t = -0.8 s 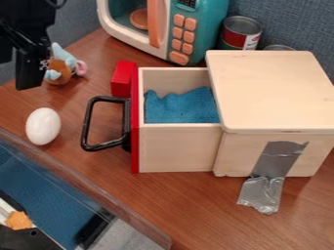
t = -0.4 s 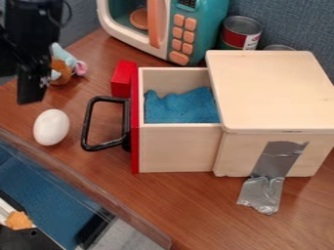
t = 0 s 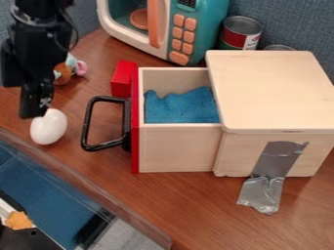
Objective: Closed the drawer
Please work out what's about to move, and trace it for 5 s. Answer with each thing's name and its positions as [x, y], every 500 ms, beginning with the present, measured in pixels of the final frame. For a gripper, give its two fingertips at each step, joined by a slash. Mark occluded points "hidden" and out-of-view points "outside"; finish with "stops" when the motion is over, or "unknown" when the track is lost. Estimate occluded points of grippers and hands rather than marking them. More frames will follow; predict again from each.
wooden drawer with red front: [172, 120] [172, 120] [172, 120] [172, 120] [172, 120] [172, 120] [174, 120] [188, 121] [212, 121] [237, 119] [254, 119]
black robot gripper: [32, 116]/[13, 85] [41, 126]/[34, 104] [42, 134]/[43, 121] [41, 138]/[43, 126] [51, 140]/[52, 128] [62, 143]/[63, 132] [69, 143]/[70, 132] [86, 143]/[87, 132] [109, 138]/[111, 128] [134, 134]/[136, 124] [139, 134]/[138, 121]

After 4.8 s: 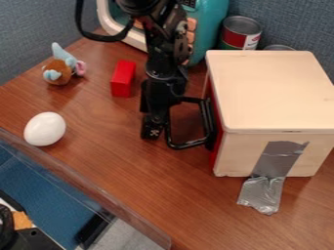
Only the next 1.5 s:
black robot gripper: [150, 138]/[152, 128] [123, 127]/[117, 111] [97, 117]/[81, 93] [76, 109]/[53, 79]

